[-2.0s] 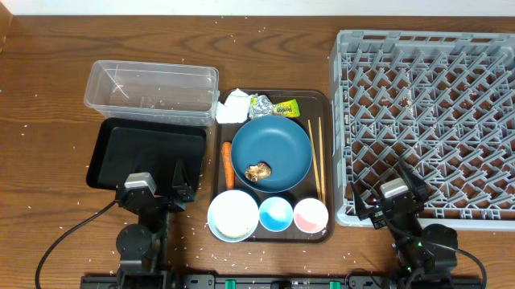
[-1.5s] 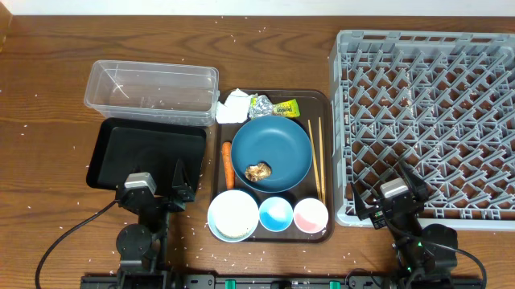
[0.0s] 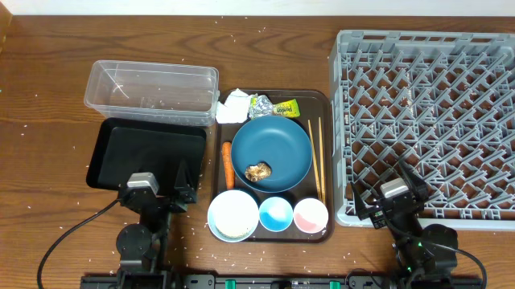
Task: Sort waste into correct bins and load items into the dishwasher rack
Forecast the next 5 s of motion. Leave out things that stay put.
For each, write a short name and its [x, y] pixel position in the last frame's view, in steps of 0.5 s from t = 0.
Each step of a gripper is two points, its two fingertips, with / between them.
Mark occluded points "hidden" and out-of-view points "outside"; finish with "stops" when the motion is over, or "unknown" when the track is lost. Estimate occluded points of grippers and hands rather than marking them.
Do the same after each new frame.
light blue cup: [276, 214] [276, 214] [276, 214] [276, 214] [276, 214] [276, 214] [276, 214] [275, 211] [270, 191] [267, 131] [285, 125]
robot's left gripper: [142, 165]/[182, 161] [140, 156]/[183, 156] [137, 127]/[183, 119] [169, 154]/[211, 148] [206, 173]/[249, 178] [237, 197]/[273, 215] [252, 203]/[267, 211] [260, 207]/[261, 207] [249, 187]/[250, 187] [253, 117]/[254, 117] [278, 113]/[278, 113]
robot's right gripper: [352, 184]/[394, 165] [367, 178]/[417, 158] [362, 150]/[408, 128] [358, 147]/[401, 129] [365, 135]/[411, 131] [369, 142]/[414, 140] [372, 141]/[417, 140] [372, 143]/[417, 143] [372, 143]/[417, 143] [345, 135]/[378, 120] [331, 150]/[349, 109]

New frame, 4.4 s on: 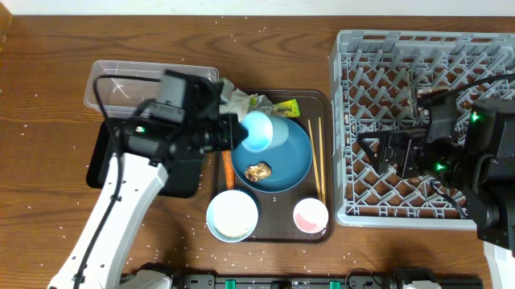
light blue cup: [264, 132] [282, 126] [299, 121] [306, 120] [305, 121] [345, 124] [359, 140] [373, 157] [378, 163] stops
robot's left gripper: [246, 128]/[247, 128] [277, 111]/[277, 111] [286, 123]/[286, 123] [287, 120]/[287, 119] [286, 119]/[288, 115] [274, 113]/[278, 103] [271, 110]/[275, 100] [271, 107]/[274, 101] [253, 117]/[267, 115] [216, 128]/[253, 125] [211, 137]/[249, 136]
robot's right gripper: [356, 136]/[394, 129] [331, 151]/[349, 111] [320, 147]/[334, 104] [310, 144]/[317, 113] [311, 138]/[317, 116] [350, 140]/[370, 126] [431, 164]/[461, 176] [425, 155]/[459, 169] [408, 145]/[437, 153] [370, 139]/[407, 141] [364, 145]/[400, 148]

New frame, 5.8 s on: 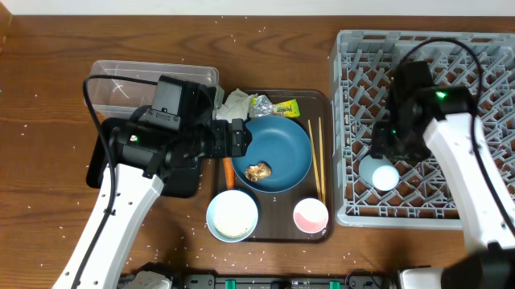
light blue cup: [378, 172] [378, 172] [378, 172] [400, 161] [433, 160] [466, 170] [465, 178] [460, 184] stops
robot's right gripper: [372, 153]/[395, 155] [361, 177]/[404, 181] [370, 174]/[390, 177] [378, 166]/[396, 169] [434, 157]/[452, 165] [472, 165]/[489, 178] [458, 159]/[490, 183] [463, 160]/[481, 174] [438, 164]/[448, 171] [436, 173]/[450, 182] [430, 154]/[456, 170]

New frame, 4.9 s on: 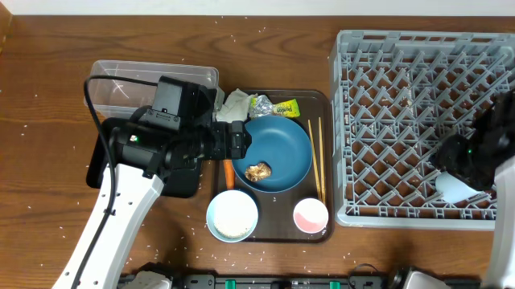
pink cup: [311, 215] [311, 215] [311, 215] [307, 208] [298, 192] [299, 145] [306, 131] [311, 131] [316, 131] [364, 135] [475, 144]
robot's left gripper: [211, 140]/[248, 139] [255, 181]/[287, 194] [287, 196]/[313, 215] [294, 205]/[303, 212] [282, 182]/[283, 182] [274, 119]/[274, 119] [288, 131]/[288, 131] [288, 132]/[289, 131] [287, 131]/[291, 130] [284, 128]/[294, 127] [284, 127]/[294, 125]
robot's right gripper: [433, 158]/[456, 172] [423, 150]/[453, 167] [422, 150]/[452, 168] [421, 151]/[452, 169] [419, 152]/[450, 170] [368, 145]/[383, 140] [327, 164]/[327, 128] [309, 160]/[307, 129] [301, 155]/[303, 133] [363, 144]/[378, 140] [462, 154]/[485, 167]

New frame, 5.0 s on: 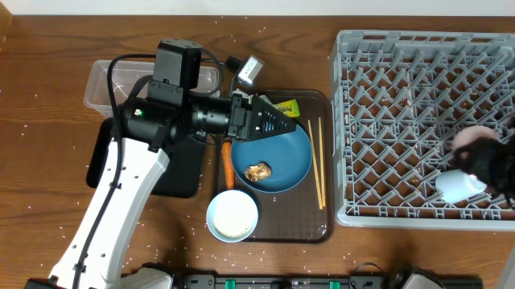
pink cup: [475, 144] [491, 161] [507, 178] [499, 180] stops
robot's left gripper: [284, 127]/[294, 125] [284, 127]/[294, 125] [284, 127]/[294, 125] [284, 127]/[294, 125] [233, 119]/[257, 117] [204, 146]/[231, 144] [212, 141]/[238, 142] [228, 148]/[253, 152] [221, 144]/[246, 148] [228, 150]/[239, 151] [242, 149]/[243, 149]
robot's right gripper: [462, 154]/[485, 167] [503, 163]/outside [509, 166]/outside outside [434, 102]/[467, 115] [391, 109]/[421, 114] [379, 122]/[410, 124] [380, 125]/[412, 128] stops

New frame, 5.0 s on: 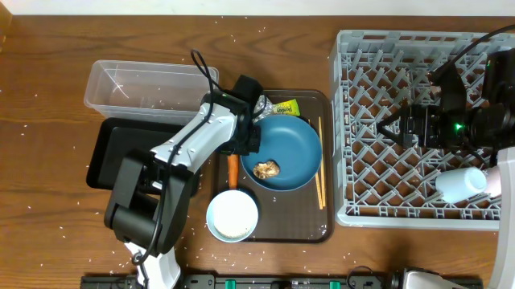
dark blue plate: [281, 153] [281, 152] [278, 154] [283, 150] [285, 151] [260, 144] [205, 138] [125, 147] [109, 138] [151, 130] [245, 106]
brown mushroom food scrap: [266, 169] [266, 169] [261, 171] [268, 167] [270, 168] [254, 165] [212, 161] [143, 164] [167, 160] [192, 164] [192, 164]
robot's left gripper: [242, 149]/[243, 149] [242, 150]/[243, 151] [237, 149]/[238, 150] [243, 148]/[251, 149] [247, 150]/[248, 150] [230, 153]/[231, 153] [136, 159]/[137, 159] [71, 161]/[72, 161] [86, 137]/[87, 137] [105, 131]/[106, 131] [212, 110]/[213, 110]
robot's right gripper: [380, 127]/[413, 130] [380, 130]/[412, 133] [380, 130]/[412, 133] [382, 131]/[415, 134] [383, 132]/[415, 135] [383, 132]/[416, 136] [383, 132]/[416, 136] [382, 131]/[416, 134] [382, 130]/[417, 134] [382, 129]/[416, 133] [342, 130]/[363, 122]

